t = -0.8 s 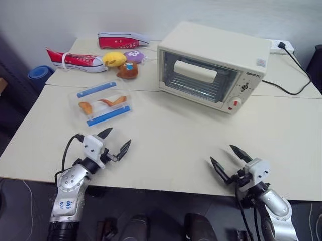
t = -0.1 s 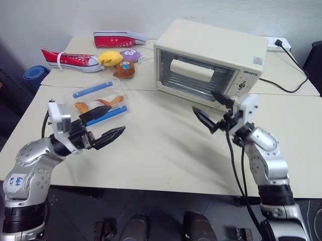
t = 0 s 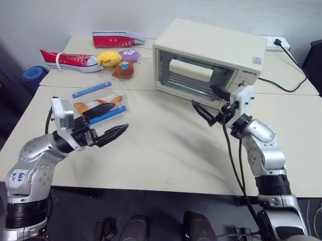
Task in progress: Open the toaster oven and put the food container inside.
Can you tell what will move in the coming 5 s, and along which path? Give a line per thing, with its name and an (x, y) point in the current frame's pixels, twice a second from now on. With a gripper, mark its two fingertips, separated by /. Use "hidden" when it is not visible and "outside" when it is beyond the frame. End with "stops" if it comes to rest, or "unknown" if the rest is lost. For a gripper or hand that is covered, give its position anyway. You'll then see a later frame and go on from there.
glass toaster oven door with cream handle: (193, 78) (189, 81) (182, 89) (181, 95) (182, 105) (179, 110) (174, 111) (183, 112) (174, 112) (174, 112) (179, 112)
clear food container with blue clips: (96, 102) (93, 102) (90, 103) (91, 102) (95, 101) (94, 101) (89, 102) (100, 101) (89, 103) (86, 102) (134, 100)
left gripper: (115, 104)/(129, 124) (119, 107)/(133, 126) (122, 76)/(129, 84) (138, 66)/(141, 68) (151, 88)/(153, 90) (143, 104)/(146, 108) (100, 110)/(110, 119) (36, 130)/(37, 134) (63, 116)/(64, 119) (64, 107)/(65, 109) (108, 93)/(108, 96)
right gripper: (191, 100)/(210, 85) (182, 99)/(203, 85) (179, 117)/(195, 99) (182, 134)/(196, 113) (204, 148)/(221, 128) (212, 147)/(230, 126) (203, 135)/(219, 111) (191, 143)/(203, 117) (189, 147)/(200, 121) (189, 148)/(201, 123) (205, 150)/(221, 128)

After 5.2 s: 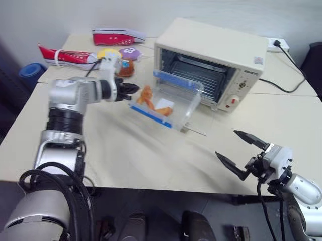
glass toaster oven door with cream handle: (181, 112) (181, 113) (178, 112) (179, 112) (178, 111) (174, 111) (173, 110) (173, 110) (173, 110) (178, 95) (185, 74)
clear food container with blue clips: (167, 99) (178, 98) (176, 100) (177, 99) (182, 91) (184, 76) (185, 73) (185, 73) (184, 73) (185, 72) (186, 71)
left gripper: (139, 86)/(139, 89) (152, 86)/(152, 88) (160, 76)/(162, 79) (153, 98)/(154, 100) (156, 102)/(157, 104) (161, 88)/(162, 90) (162, 84)/(163, 86) (147, 98)/(149, 108) (126, 113)/(130, 135) (111, 105)/(120, 124) (97, 92)/(113, 104)
right gripper: (215, 151)/(233, 131) (214, 148)/(235, 129) (211, 145)/(232, 125) (191, 134)/(199, 126) (180, 118)/(181, 117) (190, 98)/(192, 97) (187, 95)/(188, 94) (189, 109)/(190, 108) (198, 127)/(199, 125) (203, 106)/(204, 104) (210, 73)/(212, 71)

